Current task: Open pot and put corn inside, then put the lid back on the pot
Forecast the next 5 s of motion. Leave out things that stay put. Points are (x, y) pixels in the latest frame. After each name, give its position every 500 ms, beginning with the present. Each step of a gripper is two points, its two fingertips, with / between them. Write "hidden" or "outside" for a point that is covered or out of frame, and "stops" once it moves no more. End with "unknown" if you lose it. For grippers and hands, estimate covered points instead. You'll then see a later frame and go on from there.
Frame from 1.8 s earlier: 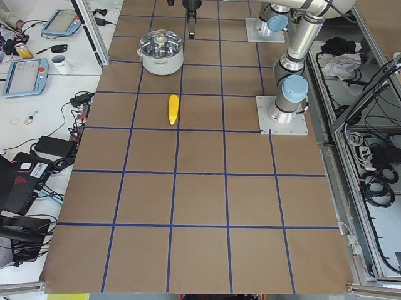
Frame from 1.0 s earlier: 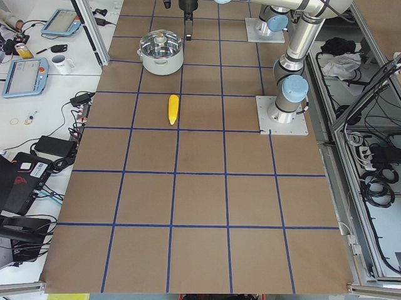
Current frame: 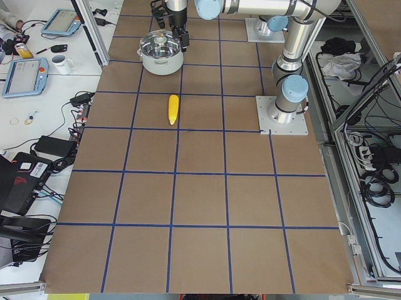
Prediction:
glass pot lid: (161, 44) (161, 44) (161, 44) (161, 44) (161, 44) (161, 44) (161, 44) (163, 37) (175, 16) (184, 0) hidden
robot's left gripper: (184, 52)/(176, 40) (186, 64)/(174, 54) (182, 73)/(166, 66) (178, 81)/(160, 80) (179, 88)/(162, 90) (178, 95)/(161, 97) (176, 100)/(160, 101) (181, 103)/(166, 104) (182, 104)/(167, 106) (182, 106)/(168, 108) (177, 107)/(170, 108)
robot's right gripper: outside outside (155, 20)/(159, 13) (153, 36)/(157, 28) (154, 40)/(158, 32) (157, 42)/(159, 34) (157, 40)/(159, 36) (156, 36)/(158, 31) (163, 11)/(164, 6) outside outside

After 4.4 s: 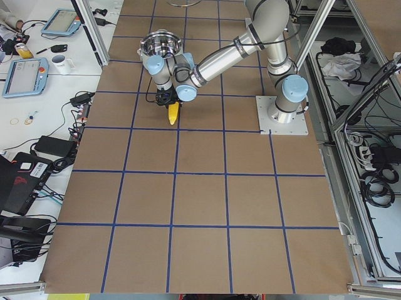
yellow corn cob: (174, 109) (172, 108) (170, 107) (168, 86) (165, 66) (163, 48) (161, 44) (158, 40) (157, 37) (157, 40) (158, 44)
robot's left gripper: (182, 106)/(167, 108) (179, 107)/(170, 108) (173, 105)/(168, 106) (179, 96)/(174, 97) (174, 67)/(168, 68) (168, 46)/(162, 46) (163, 41)/(158, 41) (160, 34)/(154, 34) (160, 35)/(155, 36) (160, 38)/(155, 39) (160, 40)/(154, 40)

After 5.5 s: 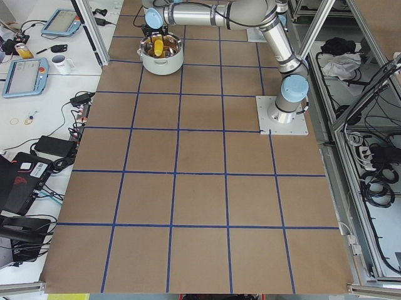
glass pot lid: hidden hidden (171, 13) (166, 27) (162, 40) (162, 43) stops
robot's left gripper: (163, 39)/(150, 40) (162, 32)/(146, 29) (167, 39)/(152, 32) (177, 45)/(166, 33) (179, 52)/(171, 39) (179, 51)/(175, 39) (182, 44)/(182, 32) stops
robot's right gripper: outside outside (167, 4)/outside (160, 28)/(161, 23) (161, 37)/(161, 32) (159, 41)/(160, 36) stops

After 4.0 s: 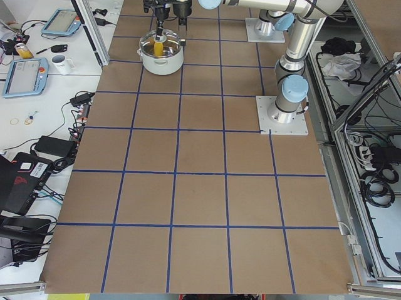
robot's right gripper: (157, 40)/(157, 35) (157, 40)/(157, 35) (157, 41)/(157, 36) (157, 41)/(157, 36) (157, 37)/(157, 29) (166, 15)/(166, 5) outside outside stops

